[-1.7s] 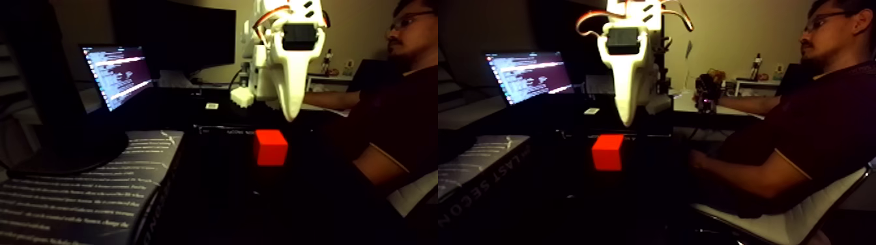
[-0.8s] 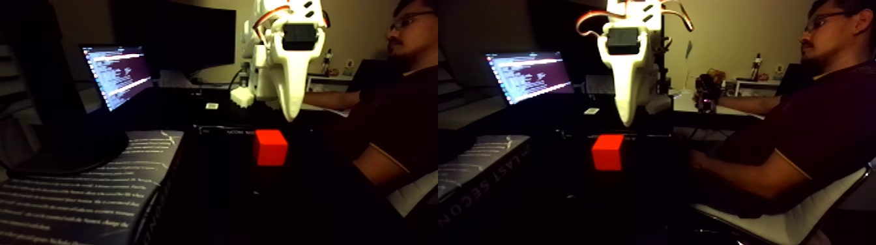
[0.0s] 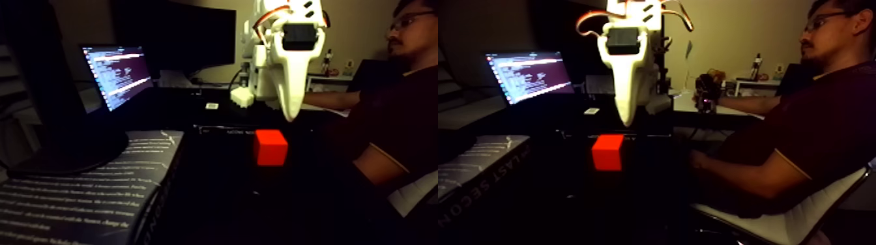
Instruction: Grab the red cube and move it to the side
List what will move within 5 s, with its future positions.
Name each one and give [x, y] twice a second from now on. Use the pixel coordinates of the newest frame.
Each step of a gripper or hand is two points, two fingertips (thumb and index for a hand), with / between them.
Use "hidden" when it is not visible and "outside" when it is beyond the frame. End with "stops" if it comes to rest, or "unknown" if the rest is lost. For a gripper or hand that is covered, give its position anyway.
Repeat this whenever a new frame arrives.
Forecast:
white robot gripper: [289, 118]/[292, 122] [289, 118]/[292, 122] [289, 118]/[292, 122] [289, 118]/[292, 122] [289, 116]/[292, 120] [284, 109]/[289, 112] [266, 103]/[273, 104] [256, 102]/[272, 105] [259, 110]/[288, 117] [261, 116]/[299, 123] [259, 119]/[306, 127]
hand on the left: [283, 96]/[276, 99] [283, 96]/[276, 99] [283, 96]/[276, 99] [283, 94]/[276, 96] [283, 92]/[276, 93] [281, 84]/[275, 84] [278, 76]/[272, 76] [278, 72]/[271, 73] stops
hand on the right: [309, 153]/[301, 157] [304, 138]/[296, 141] [299, 122]/[291, 124] [289, 107]/[282, 109] [281, 94]/[274, 97] [280, 86]/[273, 89] [278, 76]/[272, 78] [277, 72]/[270, 75] stops

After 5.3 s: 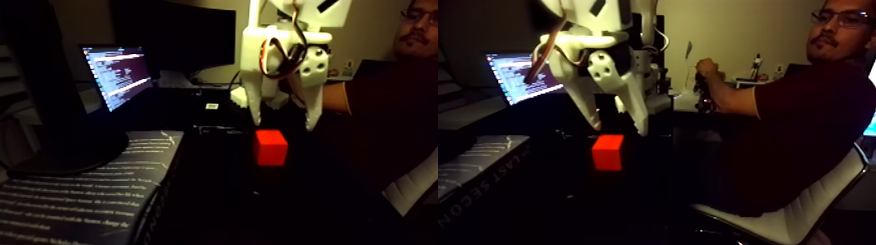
red cube: [271, 148] [271, 148] [271, 148] [271, 148] [269, 148] [263, 148] [261, 140] [264, 109] [253, 90] [209, 93] [177, 107]
white robot gripper: [256, 123]/[309, 130] [249, 131]/[304, 137] [246, 137]/[301, 142] [246, 142]/[299, 149] [246, 145]/[294, 152] [245, 144]/[286, 150] [244, 135]/[281, 141] [247, 105]/[284, 111] [241, 85]/[277, 96] [204, 92]/[231, 105] [177, 108]/[188, 119]

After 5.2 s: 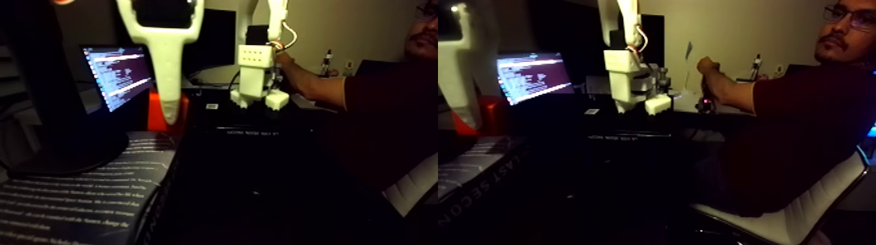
red cube: [167, 114] [157, 123] [147, 130] [139, 133] [130, 139] [122, 146] stops
white robot gripper: [167, 115]/[171, 125] [155, 124]/[156, 135] [145, 130]/[143, 142] [139, 132]/[134, 145] [132, 135]/[126, 150] [131, 133]/[128, 151] [158, 119]/[161, 131] [208, 120]/[211, 129] [258, 120]/[262, 126] [299, 119]/[304, 123] [301, 116]/[306, 119]
hand on the left: [282, 57]/[276, 57] [281, 57]/[276, 57] [281, 57]/[275, 57] [281, 57]/[275, 57] [281, 57]/[275, 57] [281, 58]/[275, 58] [282, 61]/[276, 61] [283, 71]/[276, 71] [283, 81]/[276, 82] [283, 90]/[276, 92] [283, 93]/[276, 94]
hand on the right: [281, 59]/[275, 62] [280, 59]/[274, 62] [279, 59]/[274, 62] [279, 59]/[274, 62] [279, 59]/[274, 62] [280, 59]/[274, 62] [281, 63]/[275, 65] [282, 74]/[276, 77] [283, 85]/[276, 88] [283, 96]/[276, 99] [283, 99]/[276, 102]

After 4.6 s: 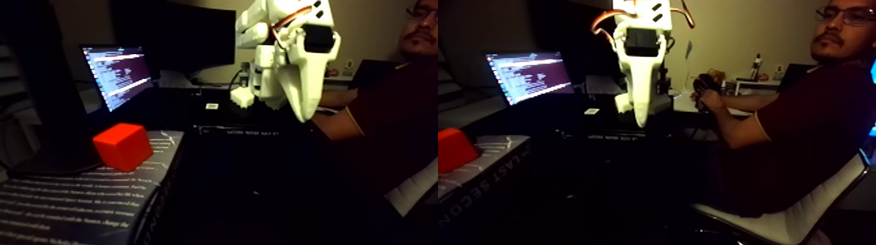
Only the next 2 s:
hand on the right: [283, 97]/[276, 100] [283, 100]/[276, 103] [281, 101]/[275, 104] [271, 109]/[262, 111] [262, 109]/[252, 111]

